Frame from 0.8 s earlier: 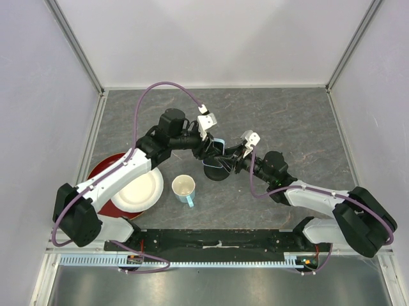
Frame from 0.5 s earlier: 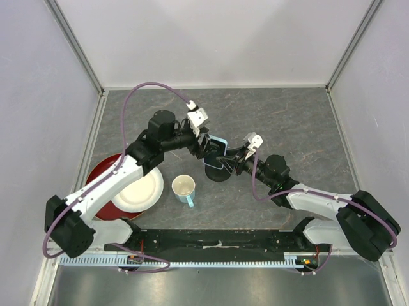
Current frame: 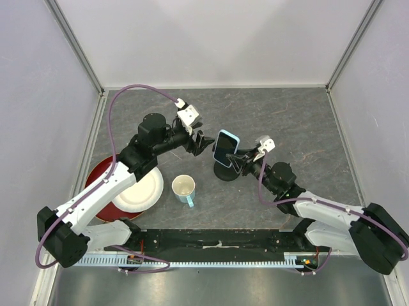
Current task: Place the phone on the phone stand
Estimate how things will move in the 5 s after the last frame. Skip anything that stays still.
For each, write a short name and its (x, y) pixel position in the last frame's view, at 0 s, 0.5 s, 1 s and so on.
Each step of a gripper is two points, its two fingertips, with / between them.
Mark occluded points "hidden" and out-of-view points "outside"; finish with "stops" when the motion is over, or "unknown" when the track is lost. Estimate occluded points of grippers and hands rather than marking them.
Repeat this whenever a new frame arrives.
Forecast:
phone in light blue case: (226, 149) (229, 167) (221, 181) (224, 182) (223, 181) (224, 172) stops
black phone stand: (227, 166) (231, 183) (225, 197) (228, 197) (228, 197) (230, 190) stops
robot's left gripper: (203, 125)/(214, 139) (197, 120)/(208, 134) (188, 114)/(201, 127) (191, 116)/(202, 127) (190, 115)/(201, 125) (190, 114)/(200, 124) (190, 114)/(200, 124) (190, 114)/(200, 124) (191, 115)/(201, 125) (192, 115)/(201, 125) (195, 118)/(203, 128)
robot's right gripper: (228, 153)/(233, 150) (230, 172)/(237, 171) (214, 190)/(221, 190) (227, 188)/(234, 187) (224, 188)/(232, 187) (225, 178)/(232, 178) (213, 179)/(236, 180) (211, 183)/(236, 183) (220, 186)/(246, 184) (242, 156)/(264, 163) (245, 111)/(263, 130)

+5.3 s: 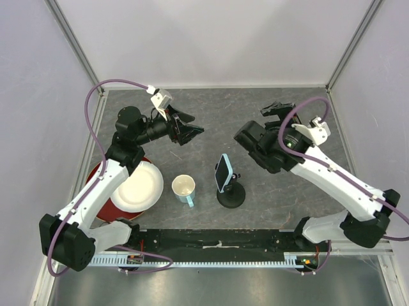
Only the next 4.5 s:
black phone stand: (230, 190) (230, 190) (230, 190) (230, 190) (230, 190) (230, 190) (229, 196) (228, 200) stops
robot's right gripper: (281, 102)/(293, 124) (311, 85)/(297, 99) (283, 102)/(294, 115) (244, 162)/(259, 160) (227, 162)/(241, 159) (225, 166)/(232, 165) (228, 170)/(230, 170) (231, 176)/(233, 176) (223, 178)/(225, 178) (209, 178)/(235, 180)

